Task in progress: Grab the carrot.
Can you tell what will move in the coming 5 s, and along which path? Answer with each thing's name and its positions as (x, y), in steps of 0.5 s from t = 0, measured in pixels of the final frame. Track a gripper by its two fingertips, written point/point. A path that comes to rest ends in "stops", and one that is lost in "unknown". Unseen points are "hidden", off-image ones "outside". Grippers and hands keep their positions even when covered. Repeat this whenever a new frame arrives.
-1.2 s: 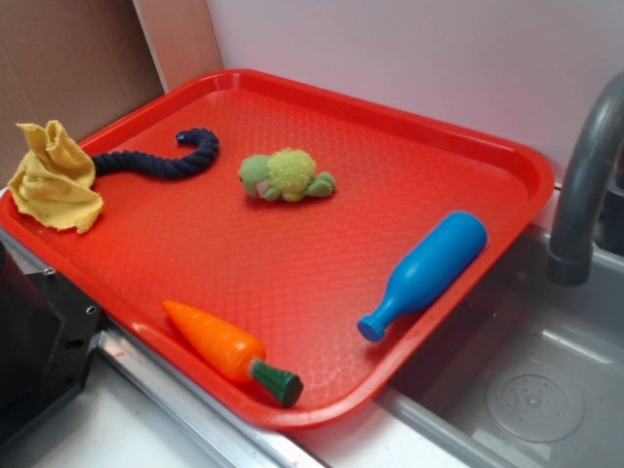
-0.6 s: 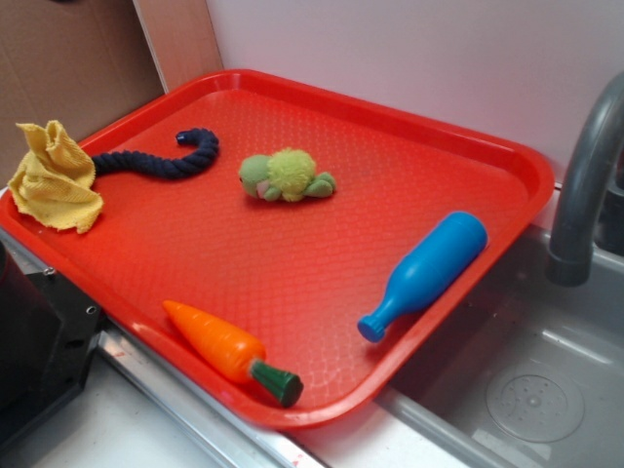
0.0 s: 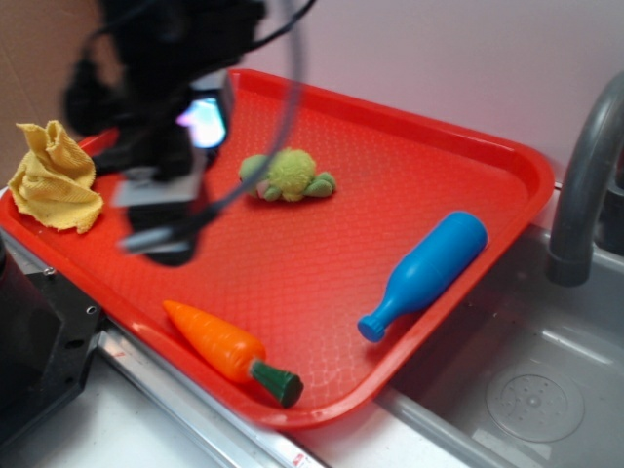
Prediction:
orange toy carrot: (233, 351) (233, 351) (233, 351) (233, 351) (233, 351) (239, 351) (266, 349) (287, 342) (297, 327) (280, 305) (107, 212)
blue plastic bottle: (429, 270) (429, 270) (429, 270) (429, 270) (429, 270) (429, 270) (429, 270) (429, 270) (431, 261) (433, 243) (433, 243)
robot's right gripper: (222, 145)/(198, 229) (199, 146)/(156, 242) (258, 262)/(210, 348) (298, 334)/(252, 410) (262, 327)/(222, 399) (221, 277)/(200, 342) (268, 281)/(235, 349) (294, 304)/(243, 373) (345, 318)/(307, 385) (333, 329)/(308, 381) (162, 208)/(157, 253)

